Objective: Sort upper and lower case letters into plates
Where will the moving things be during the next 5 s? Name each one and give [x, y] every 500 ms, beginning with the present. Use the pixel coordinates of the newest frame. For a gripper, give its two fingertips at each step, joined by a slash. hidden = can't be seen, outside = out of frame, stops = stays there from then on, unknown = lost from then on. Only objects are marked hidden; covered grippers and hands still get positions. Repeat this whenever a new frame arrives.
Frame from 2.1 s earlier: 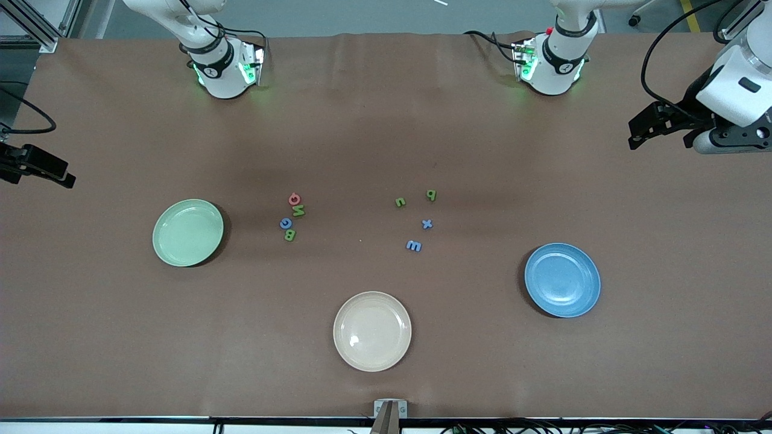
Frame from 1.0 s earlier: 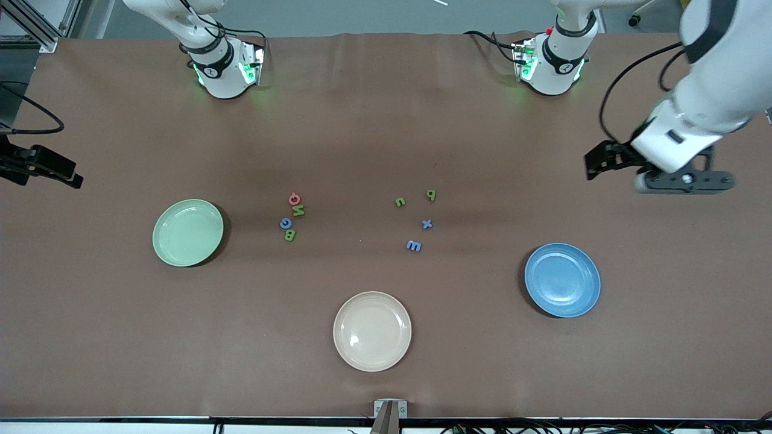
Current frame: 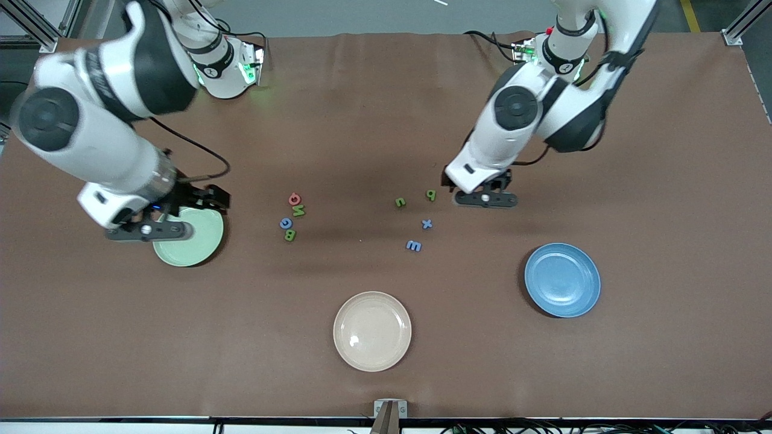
robot's left gripper: [452, 190]/[485, 192] [417, 187]/[444, 187] [421, 185]/[443, 188] [423, 187]/[440, 190] [421, 192]/[436, 194] [424, 193]/[434, 194] [449, 213]/[458, 213] [519, 239]/[529, 237] [572, 250]/[581, 245] [571, 260]/[580, 255] [556, 266]/[584, 252]
robot's right gripper: [179, 212]/[222, 210] [235, 231]/[270, 233] [261, 247]/[293, 248] [277, 238]/[305, 239] [283, 237]/[300, 238] [287, 237]/[296, 237] [264, 233]/[273, 233] [187, 228]/[196, 227] [154, 228]/[163, 226] [176, 224]/[184, 222] [184, 220]/[192, 218]

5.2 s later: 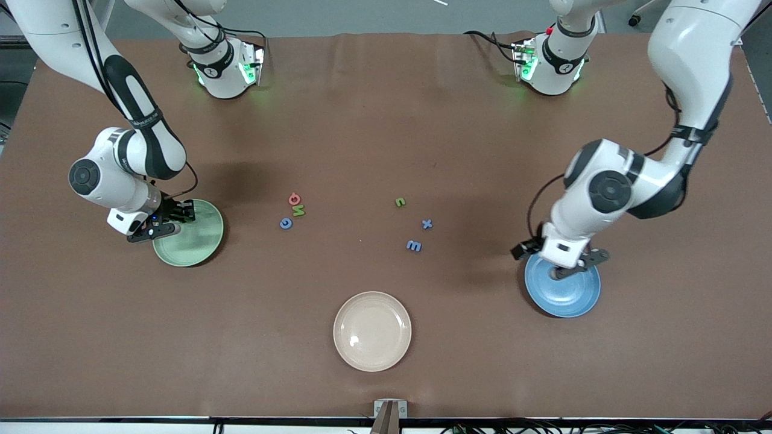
robot's left gripper: [520, 257]/[550, 244] [454, 233]/[484, 222] [406, 221]/[434, 211] [415, 225]/[435, 219] [416, 226]/[435, 221] [415, 227]/[431, 223] [417, 227]/[432, 224] [421, 226]/[431, 223] [440, 224]/[443, 223] [505, 253]/[508, 251] [548, 264]/[551, 261]
robot's right gripper: [185, 220]/[193, 218] [181, 218]/[207, 213] [202, 215]/[231, 217] [248, 219]/[277, 229] [268, 226]/[295, 237] [276, 224]/[294, 231] [281, 223]/[292, 228] [278, 219]/[288, 223] [223, 221]/[235, 223] [183, 225]/[195, 224] [192, 225]/[203, 224]

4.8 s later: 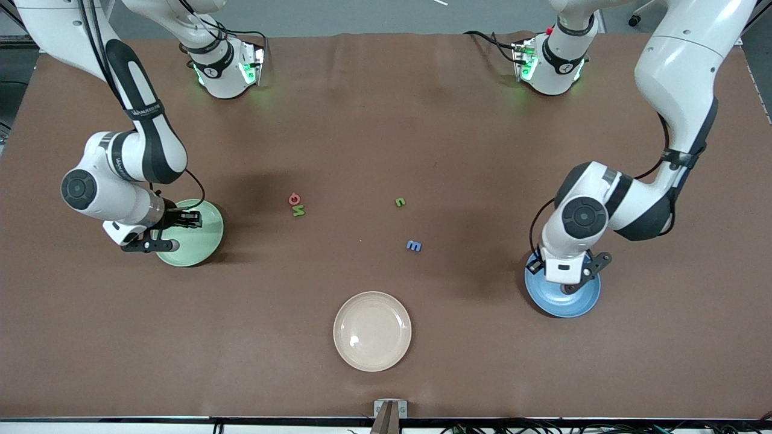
robot's left gripper: [543, 262]/[545, 260] [543, 269]/[555, 258] [505, 269]/[530, 247] [437, 251]/[462, 232] [409, 257]/[425, 235] [411, 255]/[421, 235] [409, 253]/[416, 238] [422, 260]/[425, 252] [481, 280]/[486, 272] [546, 283]/[552, 276] [568, 278]/[574, 271]
robot's right gripper: [189, 225]/[200, 224] [198, 225]/[209, 224] [200, 226]/[211, 225] [189, 231]/[217, 230] [209, 240]/[241, 233] [268, 234]/[299, 224] [285, 232]/[314, 223] [286, 225]/[314, 215] [286, 217]/[314, 207] [289, 214]/[312, 206] [295, 213]/[305, 209]

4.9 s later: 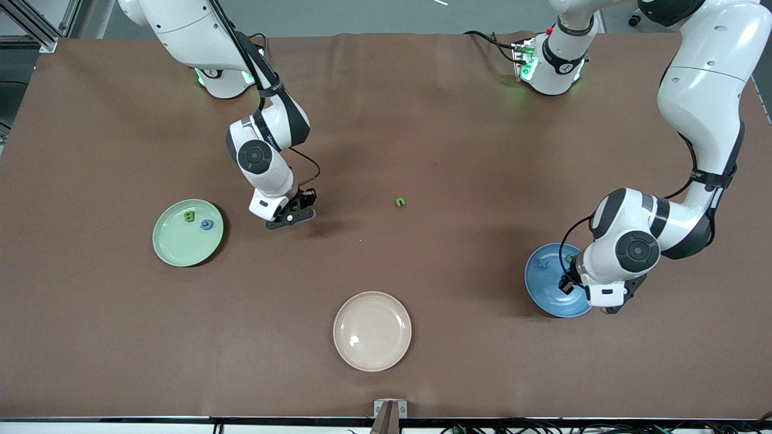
robot's left gripper: [565, 279]/[571, 272] [568, 279]/[578, 266] [534, 278]/[556, 254] [462, 251]/[488, 230] [395, 213]/[420, 199] [391, 197]/[408, 188] [393, 197]/[409, 190] [393, 201]/[408, 194] [394, 203]/[408, 197] [397, 203]/[407, 199] [403, 210]/[410, 206]
robot's right gripper: [295, 213]/[306, 209] [293, 215]/[304, 211] [231, 215]/[243, 211] [163, 223]/[175, 219] [160, 238]/[171, 235] [169, 244]/[180, 240] [173, 243]/[184, 240] [167, 245]/[193, 235] [195, 224]/[226, 217] [246, 209]/[277, 208] [271, 209]/[301, 211]

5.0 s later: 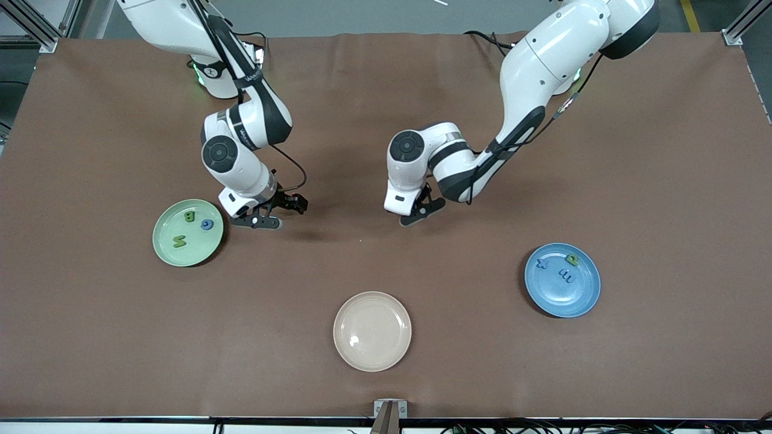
robot's left gripper: [404, 211]/[411, 207] [440, 245]/[447, 240] [503, 273]/[510, 267] [558, 284]/[566, 278] [570, 283]/[579, 277] [559, 287]/[588, 268] [595, 256]/[637, 239] [631, 222]/[683, 209] [666, 182]/[722, 177] [676, 149]/[729, 146] [658, 143]/[711, 143]
robot's right gripper: [272, 209]/[302, 211] [279, 207]/[306, 209] [285, 203]/[308, 204] [287, 202]/[304, 203] [290, 202]/[301, 203] [253, 206]/[265, 206] [180, 228]/[192, 225] [177, 242]/[189, 239] [184, 248]/[195, 245] [188, 250]/[199, 247] [170, 243]/[195, 234]

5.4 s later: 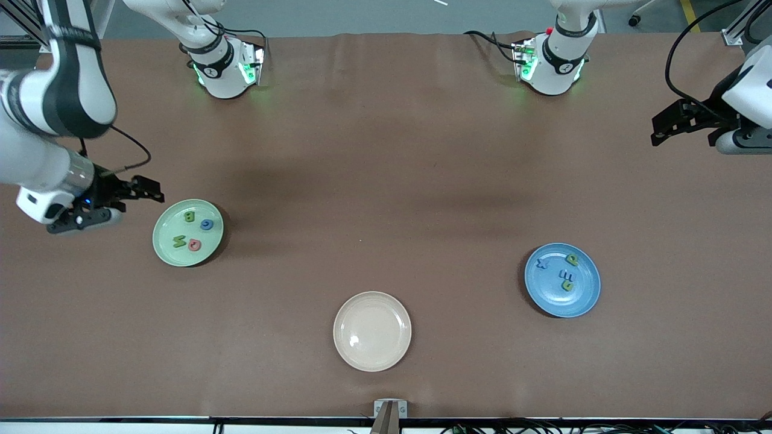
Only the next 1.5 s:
robot's right gripper: [127, 208]/[162, 199] [59, 177]/[105, 167] [4, 154]/[60, 148] outside/[49, 156]

